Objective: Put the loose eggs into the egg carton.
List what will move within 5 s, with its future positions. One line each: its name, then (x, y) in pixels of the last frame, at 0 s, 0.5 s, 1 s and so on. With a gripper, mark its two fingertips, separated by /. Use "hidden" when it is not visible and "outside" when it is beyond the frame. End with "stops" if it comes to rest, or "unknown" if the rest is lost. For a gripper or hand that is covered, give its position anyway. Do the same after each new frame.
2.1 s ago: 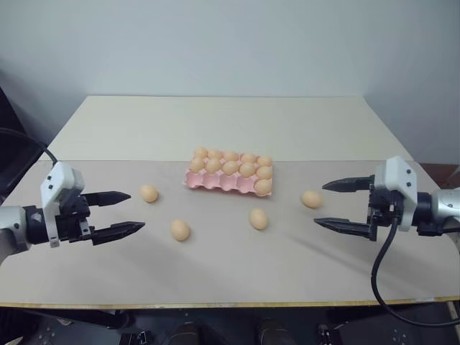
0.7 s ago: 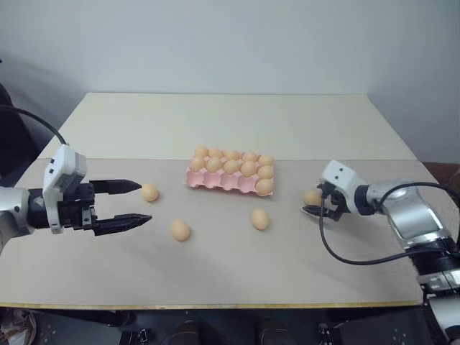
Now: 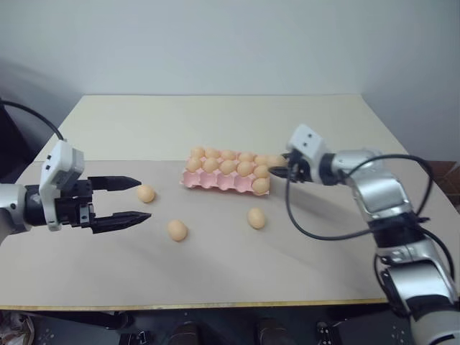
brown egg: (276, 162) (241, 174) (244, 182) stops
brown egg: (257, 218) (259, 218) (259, 218) (257, 218) (257, 218) (259, 218) (243, 214) (242, 211) (244, 210) (245, 207) (241, 207)
left gripper: (142, 183)/(152, 215) (142, 184)/(151, 215) (142, 183)/(151, 214) (128, 187)/(135, 218) (126, 188)/(132, 221) (136, 192)/(141, 226) stops
right gripper: (280, 155)/(268, 170) (246, 163)/(235, 179) (255, 153)/(241, 177) (316, 170)/(308, 205) (317, 182)/(312, 216) (257, 205)/(252, 234) (253, 214)/(251, 219) (252, 206)/(248, 220) (253, 197)/(246, 222) (249, 190)/(241, 219) (242, 191)/(234, 218)

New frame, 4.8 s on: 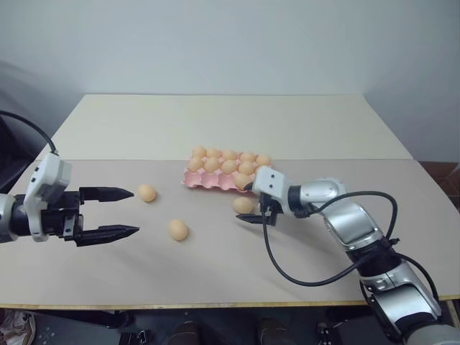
brown egg: (243, 206) (237, 208) (236, 208) (234, 205) (224, 181) (221, 175) (222, 178) (223, 178) (226, 178) stops
left gripper: (134, 195)/(139, 229) (134, 196)/(139, 229) (134, 196)/(139, 230) (134, 196)/(139, 230) (134, 193)/(140, 227) (131, 191)/(138, 225) (132, 189)/(139, 223) (141, 194)/(146, 228) (153, 203)/(157, 237) (172, 213)/(171, 247) (184, 220)/(182, 242)
right gripper: (243, 188)/(235, 216) (241, 196)/(231, 220) (239, 198)/(228, 219) (238, 197)/(228, 215) (229, 173)/(217, 191) (225, 166)/(213, 182) (237, 157)/(223, 180) (263, 160)/(249, 187) (285, 170)/(276, 202) (303, 179)/(295, 214) (300, 179)/(292, 215)

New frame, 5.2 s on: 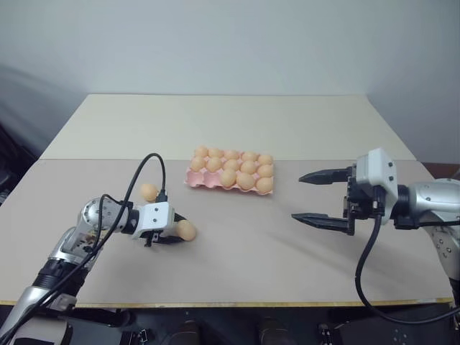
brown egg: (185, 230) (193, 215) (203, 196) (213, 177) stops
brown egg: (149, 192) (150, 192) (152, 192) (153, 192) (150, 192) (149, 192) (152, 192) (150, 190) (165, 180) (183, 170) (192, 169)
left gripper: (189, 222)/(187, 239) (193, 202)/(196, 221) (199, 176)/(207, 197) (204, 151)/(218, 174) (162, 157)/(178, 182) (116, 174)/(134, 201) (132, 158)/(157, 175) (142, 180)/(164, 191) (160, 174)/(177, 185) (180, 164)/(195, 174) (183, 157)/(197, 170)

